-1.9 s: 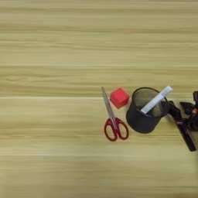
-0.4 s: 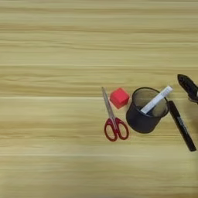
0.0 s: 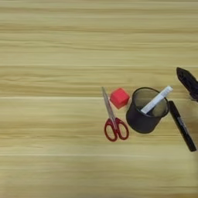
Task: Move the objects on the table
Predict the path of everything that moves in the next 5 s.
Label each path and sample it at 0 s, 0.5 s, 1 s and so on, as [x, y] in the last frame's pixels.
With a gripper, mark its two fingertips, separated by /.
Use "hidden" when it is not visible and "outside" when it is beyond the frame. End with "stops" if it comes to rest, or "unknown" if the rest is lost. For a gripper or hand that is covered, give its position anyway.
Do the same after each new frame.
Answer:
black robot gripper: [177, 67]/[196, 71] [161, 77]/[183, 80] [152, 83]/[174, 86] [150, 84]/[171, 87] [148, 83]/[169, 86] [147, 83]/[167, 86] [149, 83]/[165, 86] [153, 84]/[162, 85] [155, 82]/[160, 83] [155, 81]/[160, 82] [156, 80]/[161, 81]

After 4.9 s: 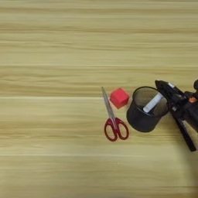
white marker with black cap: [155, 101] [157, 99] [167, 86] hidden hidden hidden hidden hidden hidden hidden [196, 103]
black robot gripper: [156, 80]/[161, 81] [157, 78]/[162, 79] [171, 63]/[176, 63] outside outside outside outside outside outside [191, 101]/[196, 101] [185, 101]/[190, 101]

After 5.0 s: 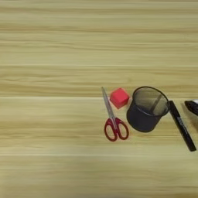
white marker with black cap: [196, 103] [196, 102] [193, 114] [188, 125] [187, 128] stops
black robot gripper: [185, 101]/[190, 101] [183, 98]/[189, 97] [178, 100]/[189, 100] [174, 102]/[189, 102] [173, 98]/[196, 98] [175, 87]/[196, 85] [167, 86]/[191, 83] [157, 87]/[182, 83] [148, 93]/[172, 87] [145, 97]/[163, 93] [147, 99]/[159, 96]

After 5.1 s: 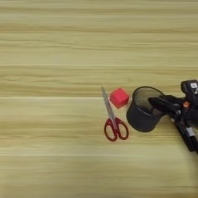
black mesh pen holder: [148, 109] [149, 110] [150, 110] [154, 108] [166, 100] [179, 92] [195, 96] [196, 103] [196, 105] stops
black robot gripper: [148, 99]/[158, 96] [150, 97]/[158, 95] [153, 96]/[158, 94] [158, 94]/[161, 92] [173, 86]/[175, 84] [188, 79]/[190, 77] outside outside outside outside outside

